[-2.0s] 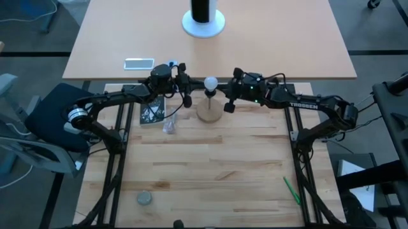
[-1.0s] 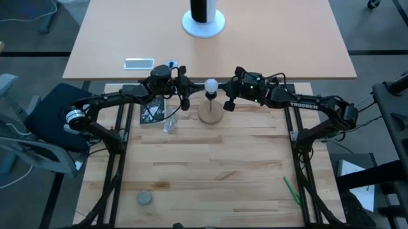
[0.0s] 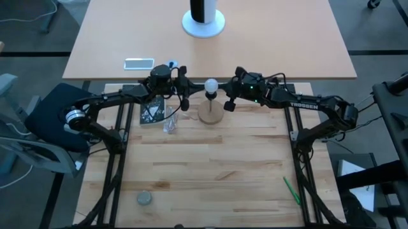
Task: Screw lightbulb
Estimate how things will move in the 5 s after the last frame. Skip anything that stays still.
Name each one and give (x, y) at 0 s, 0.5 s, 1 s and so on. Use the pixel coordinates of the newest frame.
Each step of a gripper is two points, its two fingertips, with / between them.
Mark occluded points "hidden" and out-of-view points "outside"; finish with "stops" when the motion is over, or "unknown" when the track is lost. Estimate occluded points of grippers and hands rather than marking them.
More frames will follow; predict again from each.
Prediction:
robot's left gripper: (203, 89)/(203, 89) (204, 88)/(204, 88) (203, 87)/(203, 87) (208, 103)/(208, 103) (210, 128)/(210, 128) (192, 112)/(192, 112) (195, 80)/(195, 80) (207, 75)/(207, 75) (208, 80)/(208, 80) (209, 85)/(209, 85) (208, 89)/(208, 89)
robot's right gripper: (218, 86)/(218, 86) (217, 87)/(217, 87) (219, 89)/(219, 89) (221, 104)/(221, 104) (226, 129)/(226, 129) (236, 126)/(236, 126) (229, 100)/(229, 100) (218, 92)/(218, 92) (217, 88)/(217, 88) stops

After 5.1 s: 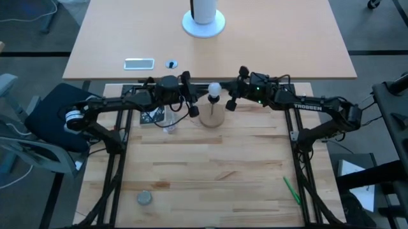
robot's right gripper: (218, 86)/(218, 86) (223, 87)/(223, 87) (220, 94)/(220, 94) (220, 92)/(220, 92) (220, 91)/(220, 91) (225, 94)/(225, 94) (218, 96)/(218, 96) (219, 93)/(219, 93) (221, 97)/(221, 97) (219, 94)/(219, 94) (221, 98)/(221, 98)

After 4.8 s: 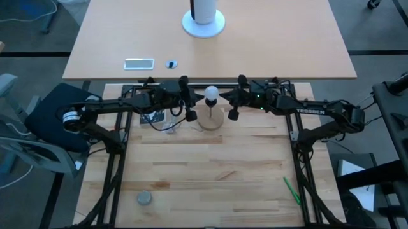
bundled power cord with tag: (170, 122) (171, 122) (173, 123) (174, 124) (175, 124) (175, 124) stops

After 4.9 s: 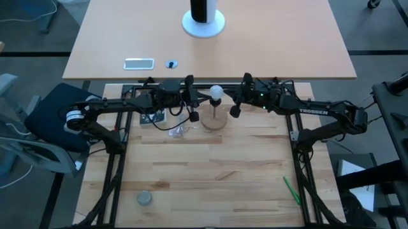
bundled power cord with tag: (178, 126) (178, 126) (178, 126) (178, 126) (179, 126) (183, 128) stops
robot's left gripper: (211, 97)/(211, 97) (210, 92)/(210, 92) (212, 97)/(212, 97) (208, 87)/(208, 87) (211, 92)/(211, 92) (209, 89)/(209, 89) (213, 98)/(213, 98) (210, 88)/(210, 88) (214, 96)/(214, 96) (210, 86)/(210, 86) (215, 96)/(215, 96)
robot's right gripper: (223, 91)/(223, 91) (225, 96)/(225, 96) (223, 92)/(223, 92) (224, 95)/(224, 95) (224, 92)/(224, 92) (223, 96)/(223, 96) (224, 94)/(224, 94) (223, 100)/(223, 100) (224, 95)/(224, 95) stops

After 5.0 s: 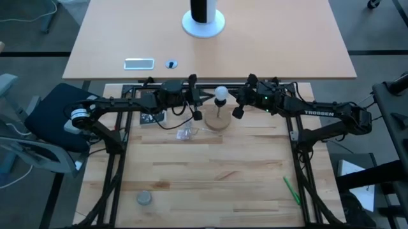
bundled power cord with tag: (186, 129) (188, 130) (188, 130) (188, 130) (188, 130) (191, 132) (193, 133) (194, 134) (199, 136) (202, 137) (203, 138)
robot's left gripper: (215, 96)/(215, 96) (211, 88)/(211, 88) (214, 92)/(214, 92) (216, 101)/(216, 101) (213, 90)/(213, 90) (216, 98)/(216, 98) (212, 88)/(212, 88) (216, 93)/(216, 93) stops

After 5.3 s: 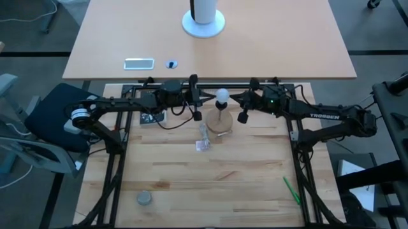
robot's right gripper: (228, 98)/(228, 98) (232, 97)/(232, 97) (228, 98)/(228, 98) (231, 95)/(231, 95) (228, 99)/(228, 99) (231, 94)/(231, 94) (229, 100)/(229, 100) (231, 95)/(231, 95) (229, 102)/(229, 102) (223, 105)/(225, 97) (221, 104)/(223, 95)

